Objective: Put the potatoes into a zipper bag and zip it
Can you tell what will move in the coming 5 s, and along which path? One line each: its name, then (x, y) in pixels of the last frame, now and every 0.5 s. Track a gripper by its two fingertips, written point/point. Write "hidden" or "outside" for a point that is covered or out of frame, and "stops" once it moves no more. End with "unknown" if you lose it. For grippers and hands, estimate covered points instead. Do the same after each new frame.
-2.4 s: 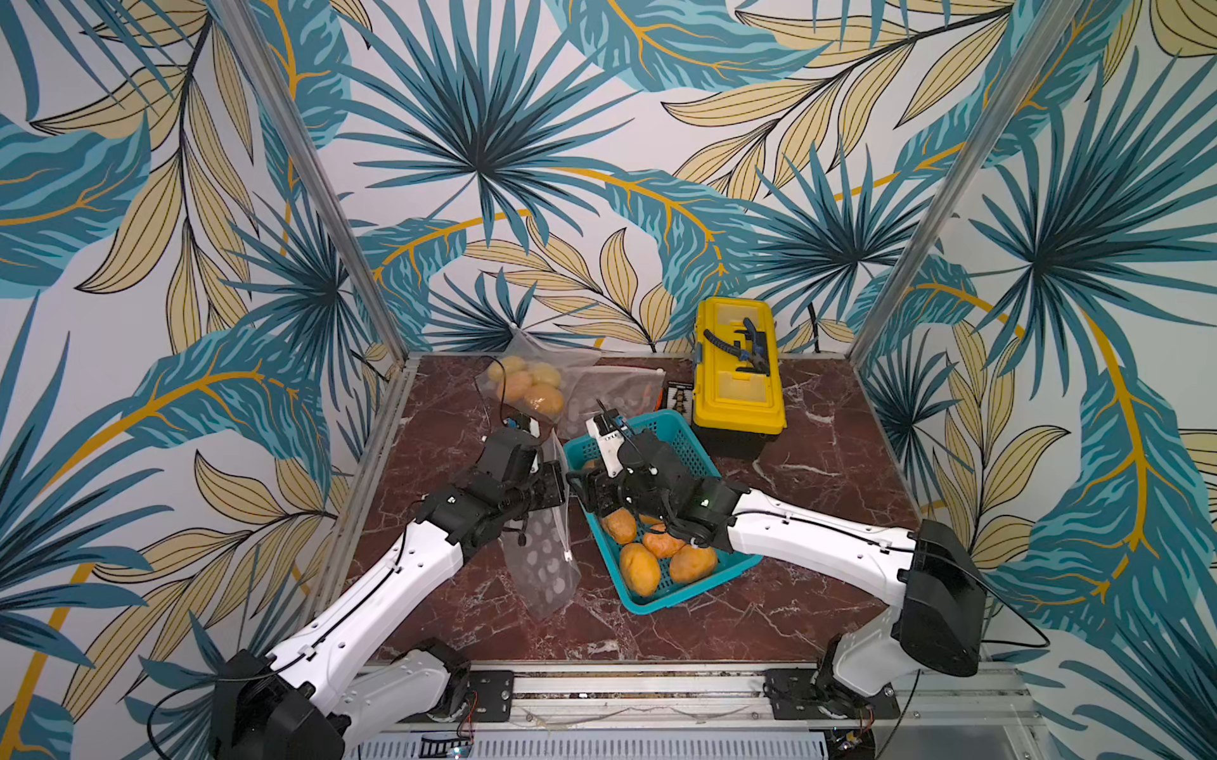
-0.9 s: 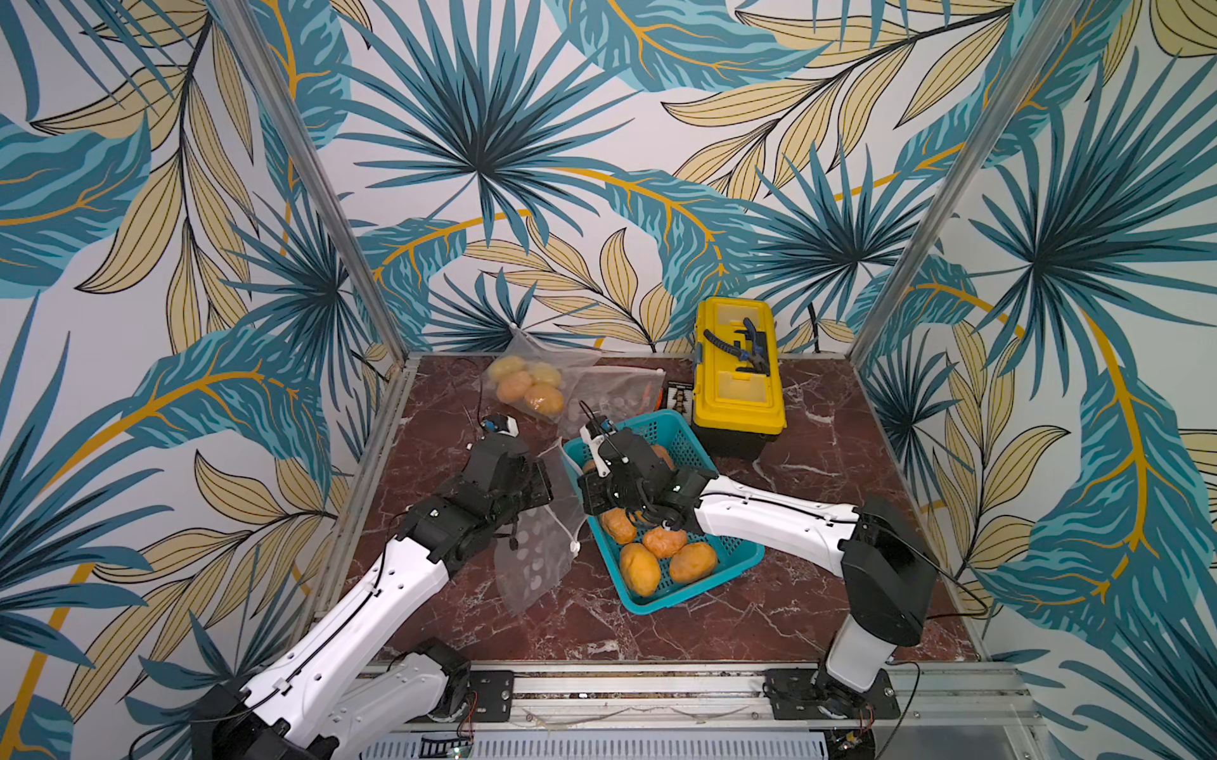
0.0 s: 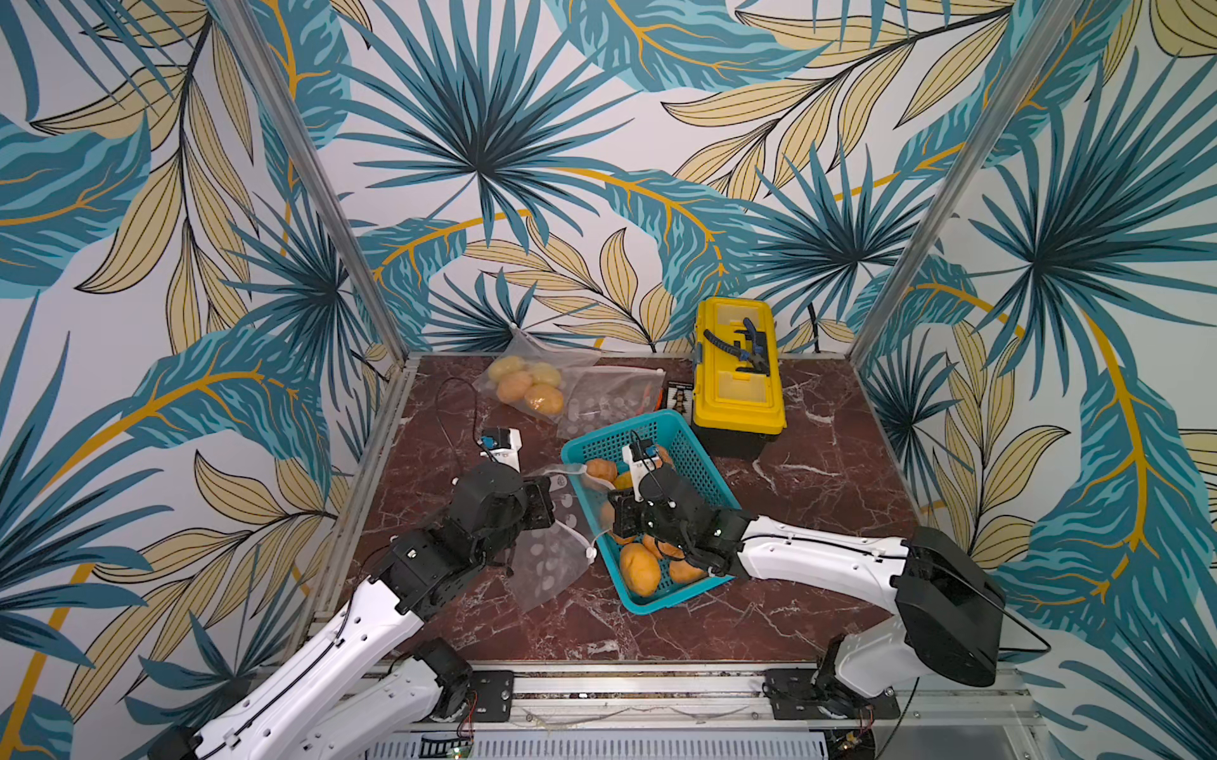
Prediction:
clear dotted zipper bag: (551, 534) (550, 533) (555, 526) (552, 527) (543, 524) (534, 521) stops
yellow potato: hidden hidden hidden hidden hidden hidden (648, 507) (651, 505) (655, 501) (659, 495) (666, 490)
robot's right gripper: (612, 500)/(612, 500) (614, 511)/(614, 511) (615, 498)/(615, 498) (609, 505)/(615, 503) (593, 515)/(624, 503) (589, 507)/(633, 487) (640, 498)/(688, 487) (660, 507)/(706, 500) (651, 513)/(693, 507) (654, 513)/(681, 509) (660, 507)/(682, 504)

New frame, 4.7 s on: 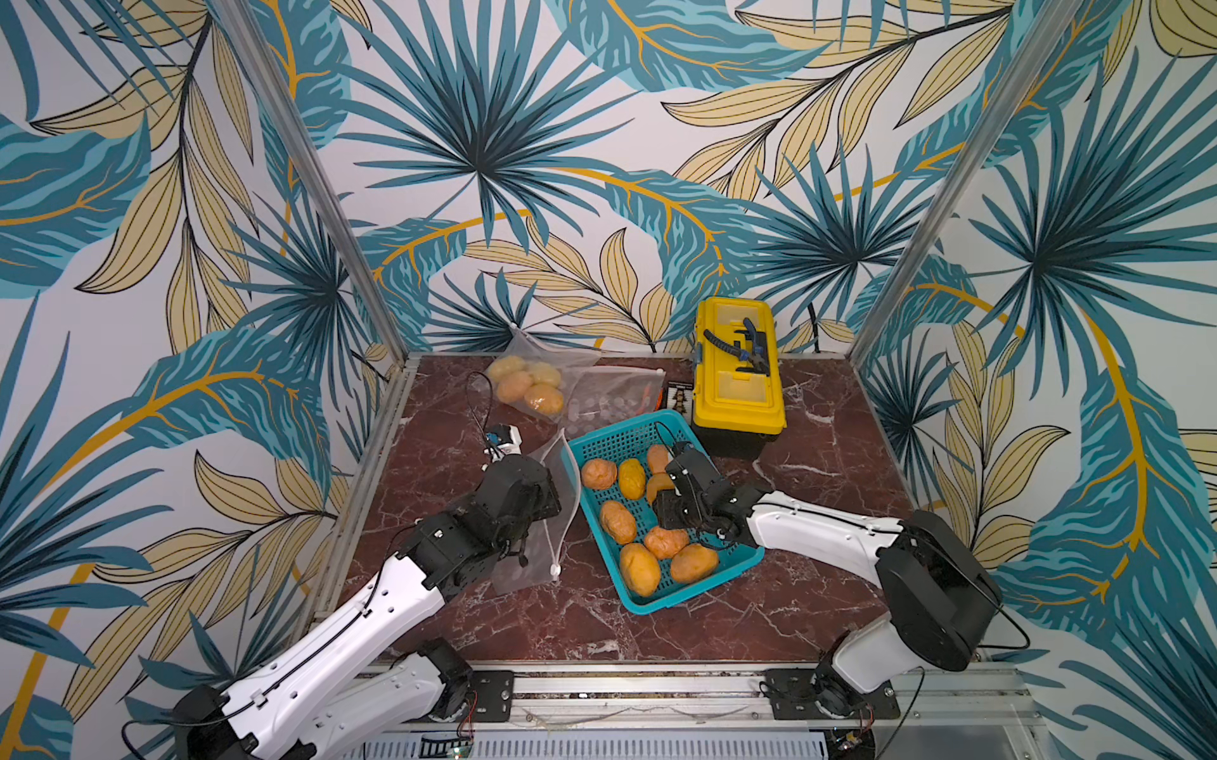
clear dotted zipper bag: (532, 519) (534, 519) (569, 511) (564, 512) (563, 513) (564, 514) (565, 515) (566, 515) (571, 515) (577, 513) (582, 517)
yellow potato: (662, 492) (669, 488) (671, 483) (640, 473) (622, 470) (613, 470) (604, 471) (599, 473) stops
robot's left gripper: (542, 476)/(543, 476) (547, 478)/(547, 477) (579, 470)/(580, 470) (584, 473)/(585, 473) (585, 472)/(586, 472) (584, 473)/(584, 473) (592, 469)/(592, 469) (594, 468)/(595, 468) (586, 465)/(587, 465) (583, 464)/(583, 464) (570, 465)/(570, 465)
robot's right gripper: (658, 508)/(680, 505) (663, 506)/(685, 503) (663, 505)/(683, 500) (637, 506)/(656, 497) (603, 499)/(622, 491) (601, 495)/(622, 489) (596, 499)/(617, 491) (593, 499)/(614, 491) (588, 504)/(622, 491) stops

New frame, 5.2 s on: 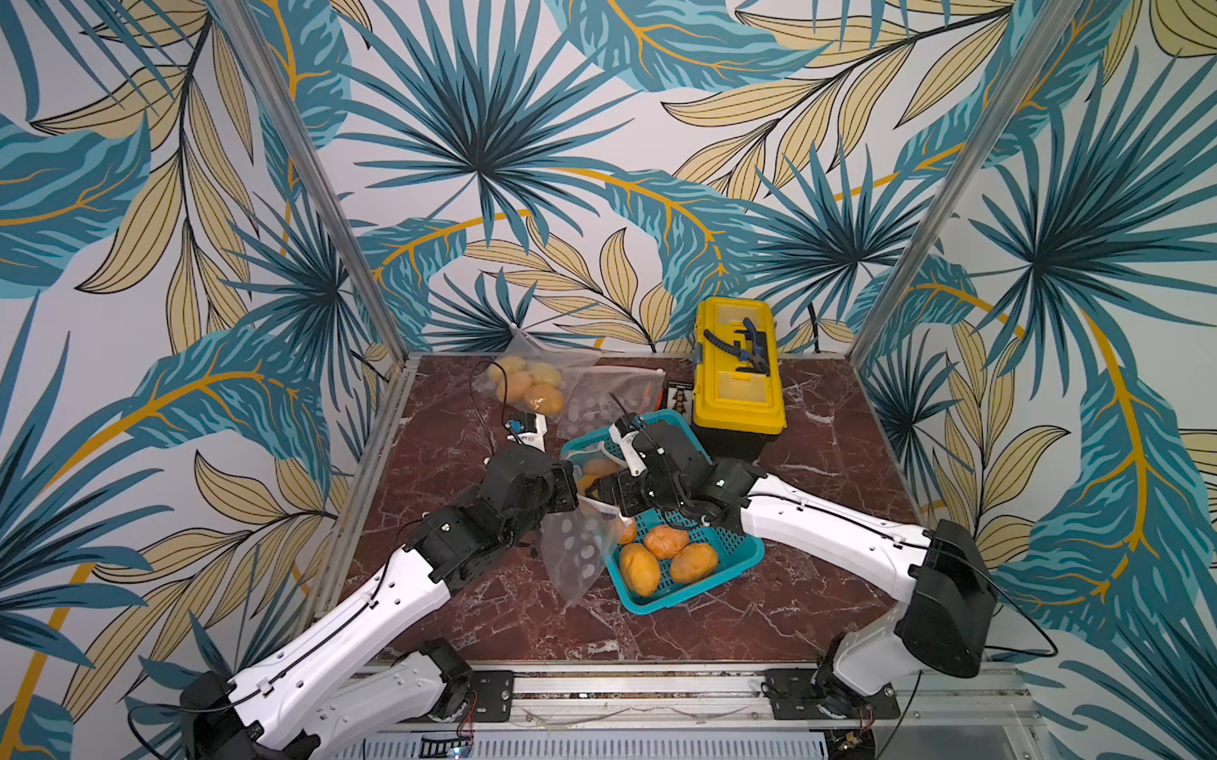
yellow potato: (601, 481) (577, 513) (567, 534) (570, 537) (567, 538) (564, 526) (567, 524) (567, 522) (567, 522) (568, 530) (570, 535)
robot's left gripper: (570, 465)/(570, 465) (574, 466)/(575, 466) (576, 467)/(577, 467) (579, 467)/(579, 467) (577, 467)/(578, 467) (575, 466)/(575, 466) (575, 466)/(576, 466) (575, 466)/(575, 466) (575, 466)/(576, 466) (587, 472)/(588, 472) (600, 476)/(600, 476)
robot's right gripper: (590, 500)/(631, 482) (606, 492)/(643, 477) (624, 476)/(665, 465) (612, 475)/(652, 463) (631, 456)/(644, 454) (640, 450)/(681, 443) (654, 472)/(692, 466) (647, 468)/(679, 464) (657, 471)/(679, 468) (673, 468)/(697, 467) (654, 478)/(676, 472)

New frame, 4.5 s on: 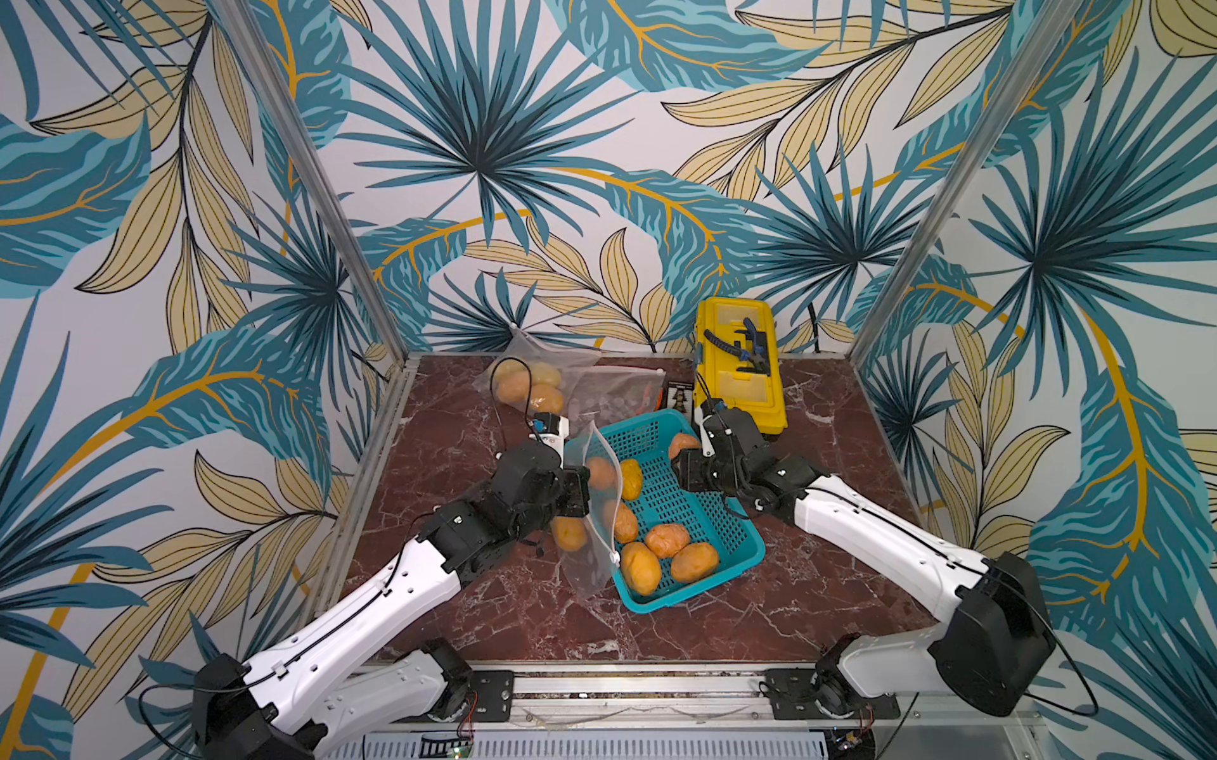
clear dotted zipper bag: (586, 511) (590, 518) (588, 522) (584, 523) (584, 519) (586, 516) (587, 512) (562, 508) (539, 517) (559, 524) (567, 519)
yellow potato: (569, 530) (570, 536) (571, 538) (570, 537) (568, 533) (568, 531) (567, 529) (561, 521) hidden (536, 541) (542, 537)
pinkish oblong potato: (685, 452) (652, 454) (616, 457) (602, 464) (597, 476) (590, 485) (584, 493) (558, 505) (538, 533) (560, 532) (565, 531)
robot's left gripper: (589, 473)/(589, 473) (600, 476)/(600, 476) (600, 477)/(600, 477) (587, 476)/(587, 476) (588, 475)/(589, 475) (588, 475)/(589, 475) (586, 473)/(586, 473) (529, 472)/(529, 472) (542, 476)/(542, 476) (560, 476)/(560, 476) (561, 474)/(561, 474)
robot's right gripper: (674, 468)/(697, 467) (650, 479)/(672, 473) (599, 486)/(620, 476) (597, 489)/(619, 480) (593, 502)/(620, 491) (598, 495)/(638, 478) (646, 482)/(695, 466) (654, 475)/(697, 467) (625, 476)/(663, 469) (622, 476)/(654, 472) (622, 479)/(645, 477)

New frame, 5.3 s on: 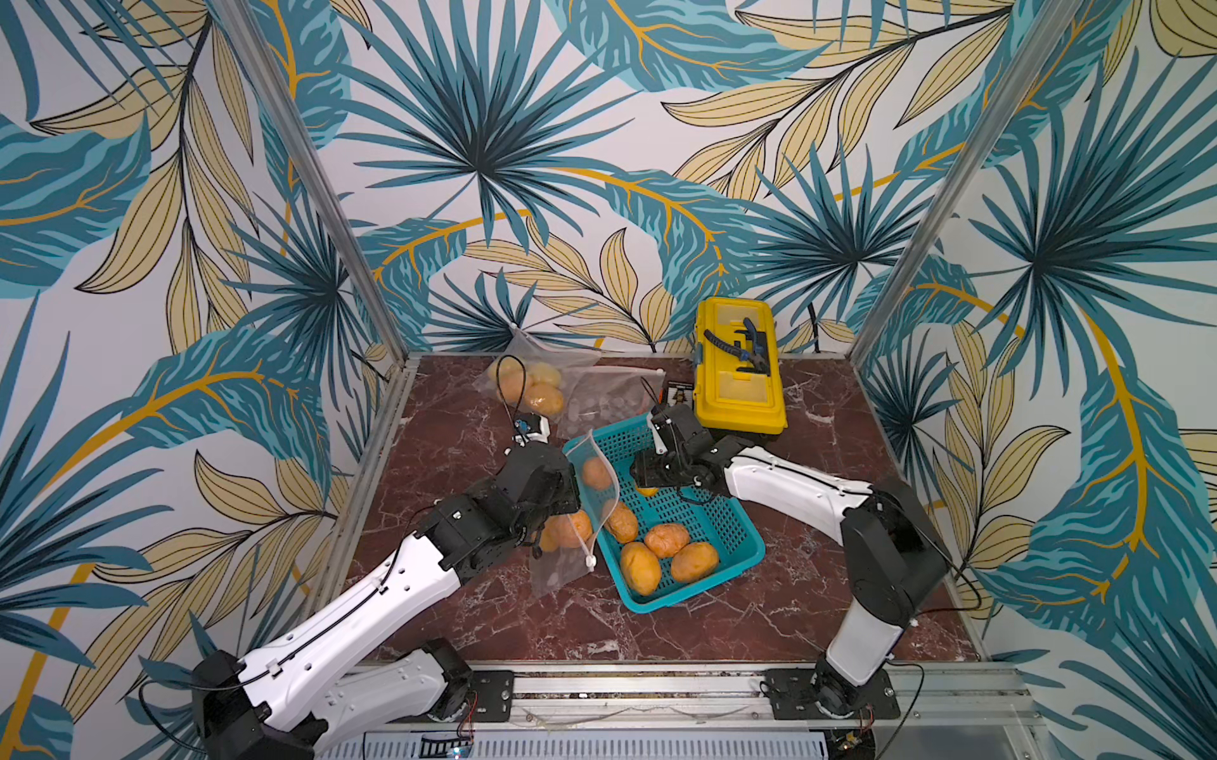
small golden potato: (646, 477) (667, 467) (627, 464) (602, 477) (583, 503) (575, 512) stops
robot's right gripper: (634, 473)/(658, 471) (652, 467)/(677, 464) (608, 481)/(632, 470) (582, 495)/(607, 483) (577, 498)/(608, 484) (587, 492)/(623, 476) (660, 496)/(697, 485) (664, 528)/(699, 520) (651, 542)/(686, 534) (653, 532)/(680, 528) (654, 524)/(681, 520)

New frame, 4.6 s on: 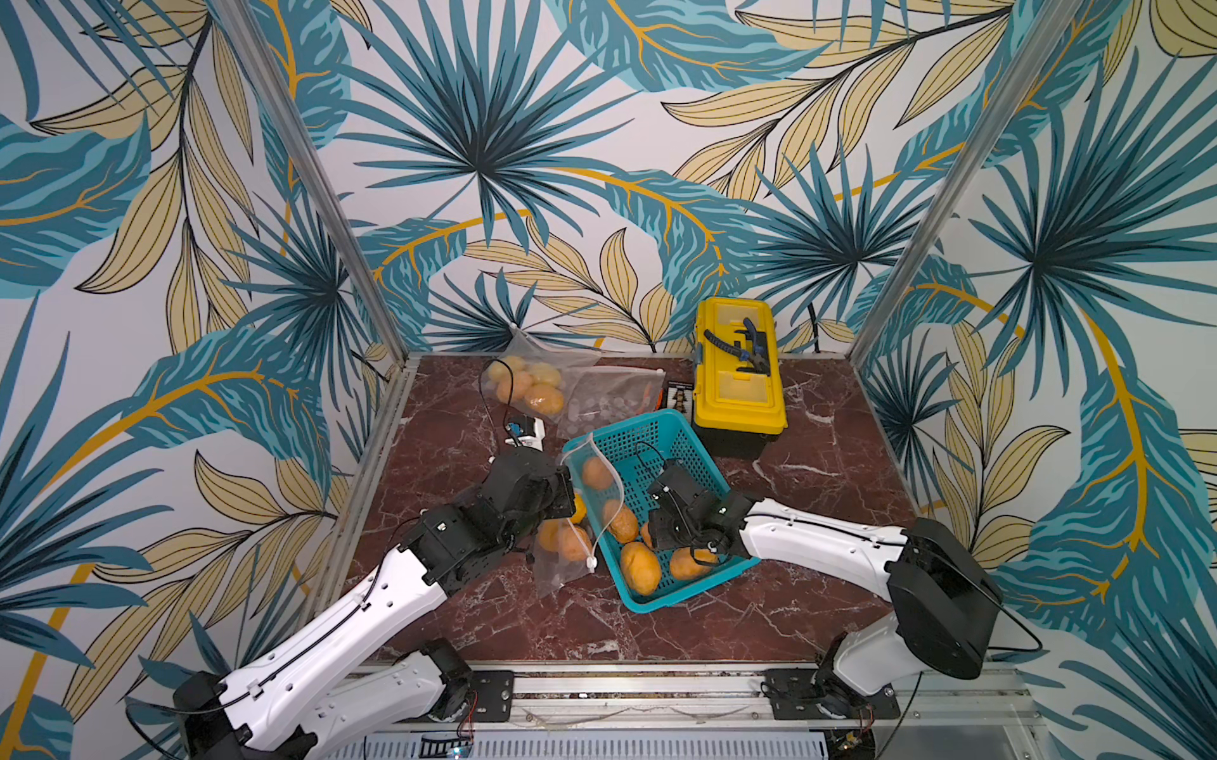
yellow potato: (550, 536) (550, 536) (550, 536) (550, 536) (550, 536) (550, 536) (549, 534) (548, 530) (547, 530) (547, 525) (551, 507)
pinkish round potato: (664, 538) (662, 537) (660, 535) (666, 517) (660, 491) (612, 476) (593, 494) (580, 521) (580, 521) (579, 518) (573, 508)
robot's right gripper: (653, 531)/(679, 527) (650, 526)/(686, 521) (645, 537)/(677, 532) (656, 517)/(683, 514) (649, 503)/(675, 497) (591, 496)/(618, 484) (577, 501)/(616, 484) (614, 494)/(657, 477) (616, 506)/(652, 493) (608, 491)/(609, 491) (584, 475)/(585, 474)

